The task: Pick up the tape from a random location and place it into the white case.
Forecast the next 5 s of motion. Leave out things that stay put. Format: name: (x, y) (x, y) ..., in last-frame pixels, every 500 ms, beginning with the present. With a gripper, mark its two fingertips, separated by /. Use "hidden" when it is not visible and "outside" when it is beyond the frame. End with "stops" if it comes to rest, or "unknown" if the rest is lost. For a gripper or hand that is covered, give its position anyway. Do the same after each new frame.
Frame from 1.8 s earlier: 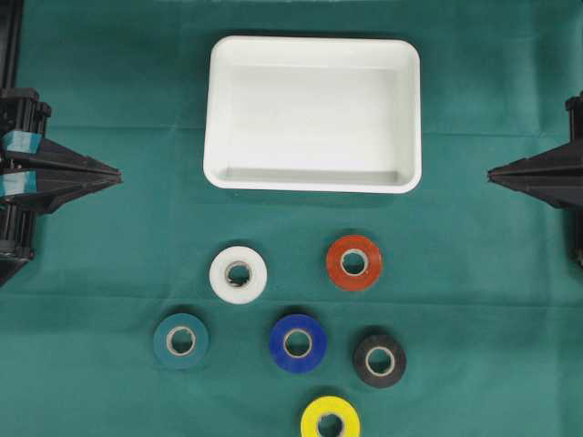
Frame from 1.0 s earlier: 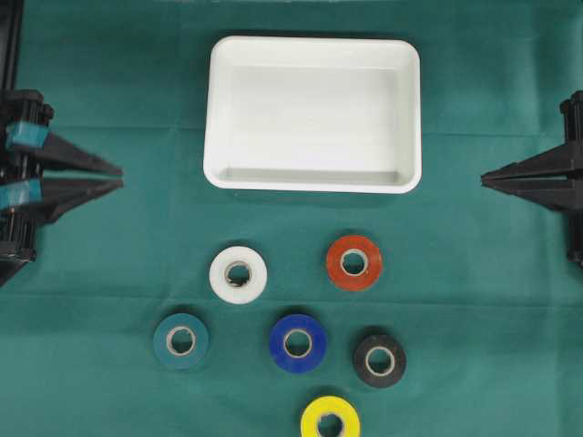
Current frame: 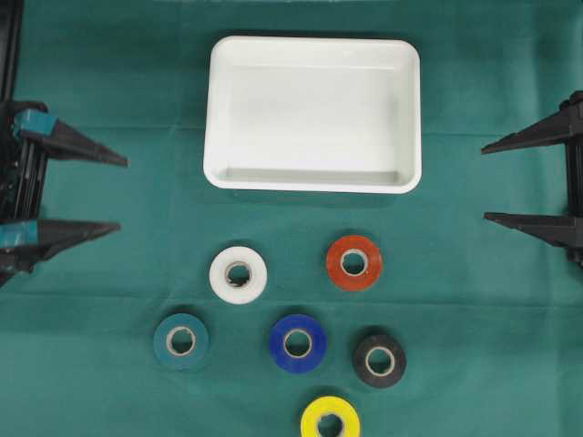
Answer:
robot's left gripper: (129, 158)/(116, 241) (128, 176)/(110, 259) (193, 180)/(178, 264) (308, 191)/(298, 276) (385, 205)/(379, 288) (388, 208)/(384, 286) (384, 215)/(380, 291) (382, 216)/(378, 290) (382, 215)/(378, 290) (382, 226)/(379, 298) (367, 234)/(367, 301)
robot's right gripper: (493, 225)/(485, 143) (491, 225)/(483, 143) (486, 226)/(478, 145) (485, 226)/(477, 144) (484, 226)/(476, 145) (483, 227)/(475, 146) (479, 228)/(471, 148) (477, 229)/(469, 149) (477, 229)/(469, 150) (477, 229)/(469, 150) (471, 231)/(464, 152)

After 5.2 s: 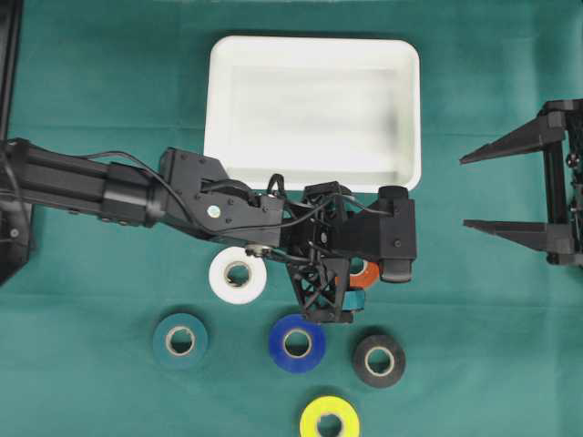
red tape roll: (353, 263) (353, 263) (353, 263) (353, 262) (353, 262) (349, 259) (345, 255) (340, 252) (341, 238) (347, 218) (354, 198)
robot's left gripper: (365, 238)/(365, 303) (362, 255)/(361, 316) (359, 255)/(358, 314) (357, 276)/(357, 290) (354, 276)/(354, 290) (353, 271)/(353, 287) (360, 261)/(359, 279) (367, 262)/(365, 282) (367, 261)/(365, 281) (367, 262)/(365, 281) (368, 240)/(367, 259)

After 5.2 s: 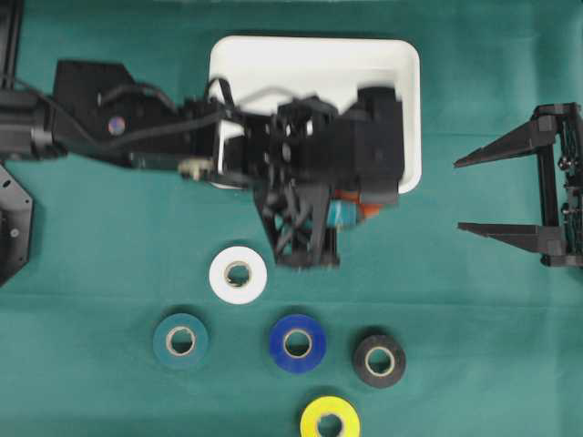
red tape roll: (356, 189) (341, 96) (327, 67) (317, 73) (314, 77) (315, 80) (311, 89) (303, 101) (304, 109) stops
robot's left gripper: (363, 193)/(364, 211) (344, 88)/(348, 105) (333, 77)/(337, 93) (322, 81)/(326, 96) (320, 87)/(324, 102) (320, 87)/(325, 102) (320, 102)/(324, 116) (310, 114)/(315, 126) (308, 105)/(319, 135) (302, 94)/(320, 145) (302, 53)/(322, 112)

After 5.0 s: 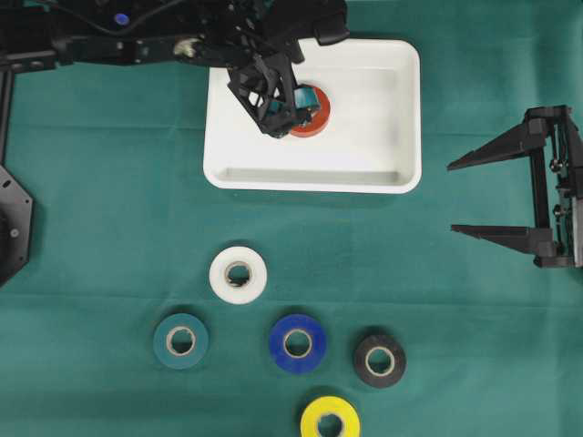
robot's left gripper: (302, 53)/(322, 112) (314, 87)/(327, 151) (315, 138)/(319, 205) (247, 123)/(249, 199) (139, 112)/(140, 193) (108, 133)/(108, 207) stops
robot's right gripper: (457, 235)/(450, 160) (457, 235)/(450, 160) (457, 235)/(450, 159) (461, 234)/(454, 158) (462, 234)/(455, 157) (462, 234)/(455, 157) (461, 239)/(453, 163) (483, 304)/(459, 228) (483, 318)/(456, 243) (427, 349)/(399, 274) (398, 371)/(369, 297)

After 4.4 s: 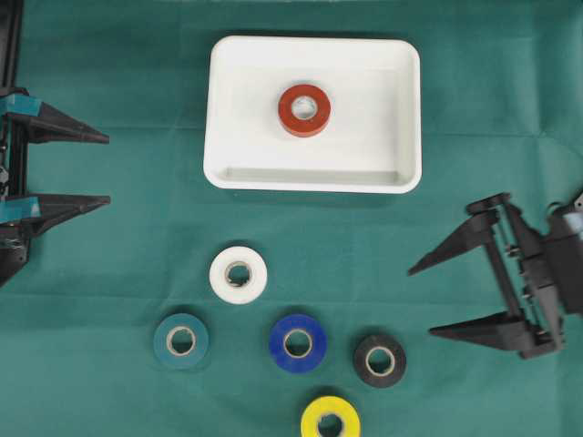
robot's right gripper: (441, 341)/(413, 266) (398, 372)/(369, 298) (400, 366)/(377, 295) (403, 361)/(385, 292) (403, 363)/(384, 293) (402, 363)/(384, 293) (398, 369)/(379, 300) (384, 374)/(366, 311) (374, 375)/(358, 315) (373, 373)/(358, 316) (368, 353)/(363, 335)

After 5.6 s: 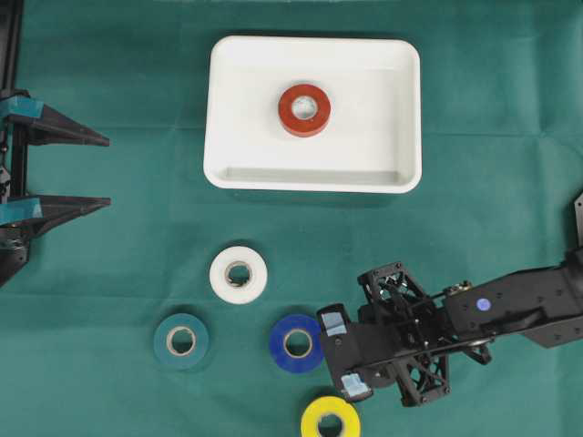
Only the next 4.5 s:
black tape roll: (379, 361) (390, 359) (409, 351) (409, 351) (409, 351) (409, 351) (401, 329) (382, 256) (375, 158) (375, 101)
robot's right gripper: (370, 354)/(365, 335) (383, 351)/(379, 329) (400, 340)/(395, 316) (400, 338)/(396, 314) (400, 338)/(396, 314) (400, 338)/(396, 314) (395, 327)/(391, 303) (374, 252)/(373, 228) (368, 140)/(373, 119) (377, 56)/(385, 37)

